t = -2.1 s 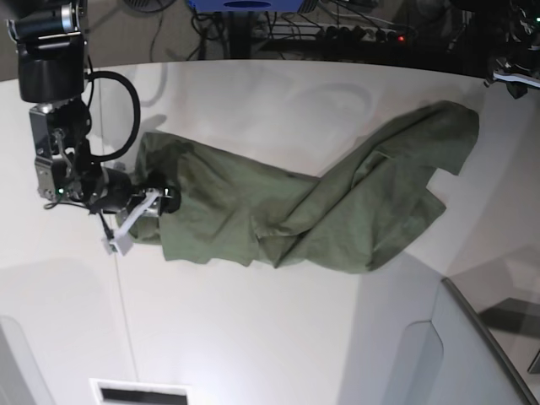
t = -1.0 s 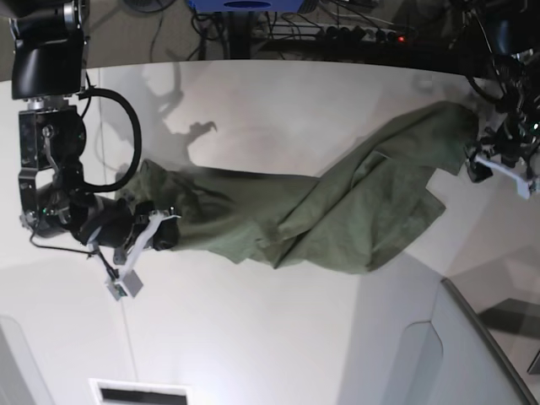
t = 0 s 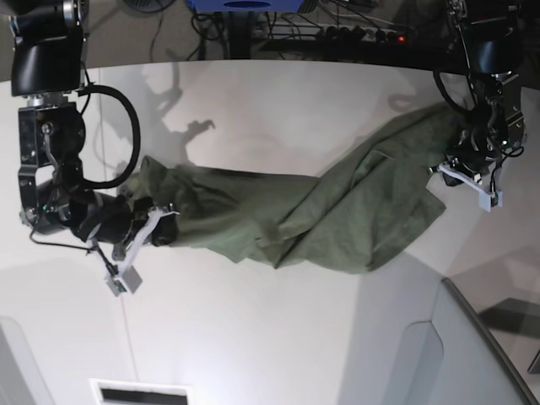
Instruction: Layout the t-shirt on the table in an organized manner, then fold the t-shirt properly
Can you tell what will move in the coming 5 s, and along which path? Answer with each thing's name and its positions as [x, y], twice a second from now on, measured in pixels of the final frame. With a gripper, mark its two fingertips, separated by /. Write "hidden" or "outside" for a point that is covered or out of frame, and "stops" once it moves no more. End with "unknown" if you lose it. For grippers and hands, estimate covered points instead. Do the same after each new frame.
green t-shirt: [317, 202] [305, 241] [203, 261] [143, 252] [150, 242] [150, 242] [156, 243] [180, 246] [217, 250] [239, 245] [231, 285]
robot's left gripper: [448, 178]/[447, 179] [516, 267]/[515, 267] outside [491, 266]/[491, 266] [266, 225]/[249, 221] [245, 212]/[203, 196] [261, 207]/[259, 207] [369, 283]/[368, 283] [478, 304]/[476, 305] [430, 295]/[429, 296] [404, 373]/[403, 373]
robot's right gripper: [179, 240]/[178, 240] [137, 296]/[136, 296] [20, 338]/[19, 338] [42, 285]/[41, 285] [53, 236]/[52, 236] [59, 229]/[58, 229] [59, 229]/[58, 229] [71, 249]/[70, 249] [32, 280]/[31, 281] [68, 284]/[67, 284] [63, 374]/[63, 375]

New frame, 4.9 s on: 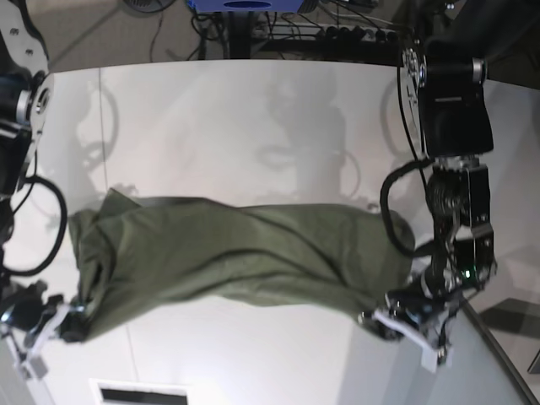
green t-shirt: [232, 255] [228, 403] [223, 343] [218, 283] [217, 259] [217, 258] [221, 254] [229, 247] [230, 246] [232, 245] [230, 233]
robot's left gripper: [391, 330]/[389, 331] [470, 398]/[468, 399] [371, 234]/[369, 234] [397, 198]/[396, 198] [414, 195]/[390, 195] [365, 210]/[365, 210] [386, 192]/[386, 192] [395, 181]/[395, 181] [389, 204]/[389, 204] [446, 201]/[446, 201] [455, 193]/[455, 193]
robot's right gripper: [88, 339]/[88, 339] outside [101, 209]/[100, 209] [98, 185]/[97, 185] [89, 184]/[64, 188] [84, 231]/[82, 231] [74, 204]/[73, 204] [71, 230]/[70, 230] [95, 169]/[83, 172] [153, 144]/[132, 149] [117, 109]/[116, 110]

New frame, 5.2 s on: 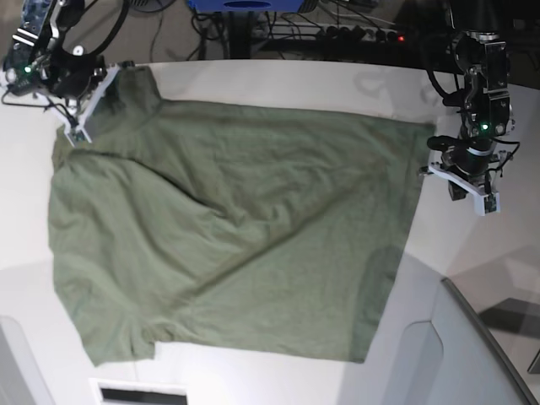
green t-shirt: [228, 224] [219, 209] [219, 208] stops
robot's left gripper: [455, 196]/[455, 196] [436, 195]/[436, 195] [386, 184]/[386, 184] [391, 164]/[391, 164] [391, 161]/[391, 161] [431, 160]/[431, 160] [445, 147]/[445, 147] [444, 149]/[444, 149] [440, 150]/[440, 150] [443, 112]/[415, 127] [399, 133]/[389, 137]
robot's right gripper: [116, 95]/[115, 95] [103, 71]/[102, 71] [70, 119]/[48, 120] [79, 133]/[78, 133] [55, 105]/[54, 105] [53, 104]/[22, 94] [55, 106]/[29, 96] [57, 106]/[32, 96] [57, 107]/[56, 107] [59, 107]/[58, 107] [62, 110]/[61, 110]

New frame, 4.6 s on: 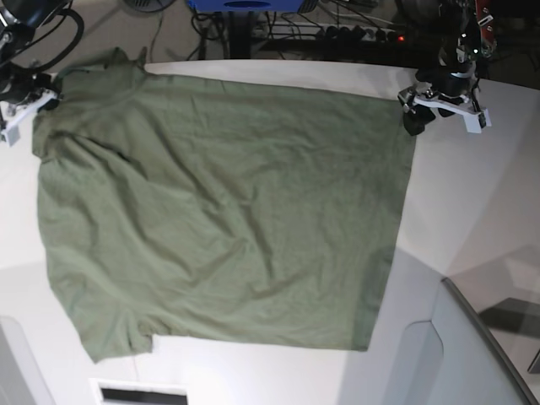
green t-shirt: [219, 207] [221, 204] [224, 205] [224, 199] [223, 196] [222, 231] [223, 300] [219, 364] [234, 362] [252, 293] [249, 246]
robot's left gripper: [440, 112]/[412, 128] [392, 133]/[390, 134] [430, 142]/[429, 142] [430, 140]/[429, 140] [425, 146]/[424, 146] [439, 211]/[437, 212] [428, 327]/[426, 327] outside [458, 372]/[457, 373] [442, 213]/[440, 213] [439, 166]/[437, 166]
robot's right gripper: [59, 107]/[58, 107] [64, 112]/[63, 112] [41, 123]/[40, 123] [29, 115]/[28, 115] [29, 141]/[28, 141] [20, 193]/[19, 193] [28, 338]/[27, 338] outside [24, 365]/[23, 365] [83, 214]/[82, 215] [76, 160]/[76, 160]

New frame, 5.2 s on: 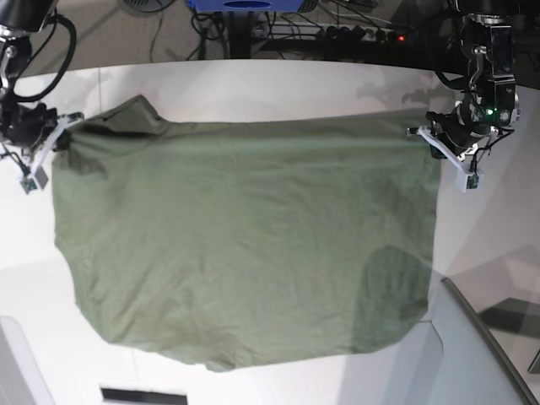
green t-shirt: [247, 235] [243, 240] [245, 254] [246, 256] [246, 265] [247, 268] stops
robot's left gripper: [438, 154]/[436, 154] [437, 184]/[436, 184] [432, 196]/[431, 196] [429, 196]/[428, 196] [434, 220]/[433, 220] [433, 217]/[432, 218] [458, 236]/[424, 249] [480, 178]/[442, 199] [476, 141]/[441, 162] [476, 139]/[441, 160] [474, 143]/[439, 165]
robot's right gripper: [72, 150]/[71, 150] [59, 191]/[58, 191] [71, 224]/[71, 224] [85, 237]/[84, 237] [73, 256]/[72, 256] [84, 253]/[84, 253] [65, 271]/[41, 268] [99, 190]/[70, 190] [105, 187]/[78, 185] [97, 185]/[96, 185] [113, 249]/[112, 249]

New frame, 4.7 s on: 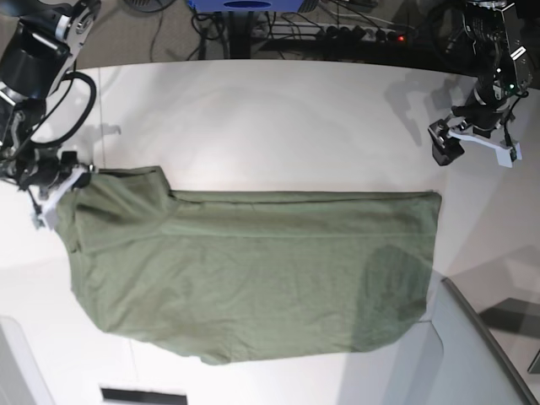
robot's left gripper: [476, 140]/[441, 161] [464, 140]/[428, 160] [449, 138]/[408, 152] [444, 136]/[401, 148] [437, 139]/[394, 151] [441, 137]/[402, 156] [440, 158]/[409, 182] [451, 169]/[424, 198] [428, 177]/[421, 183] [435, 186]/[416, 201] [438, 199]/[422, 212]
robot's right gripper: [90, 187]/[89, 187] [123, 275]/[122, 275] [135, 316]/[131, 316] [70, 288]/[43, 276] [76, 209]/[57, 188] [79, 224]/[64, 204] [78, 204]/[77, 203] stops

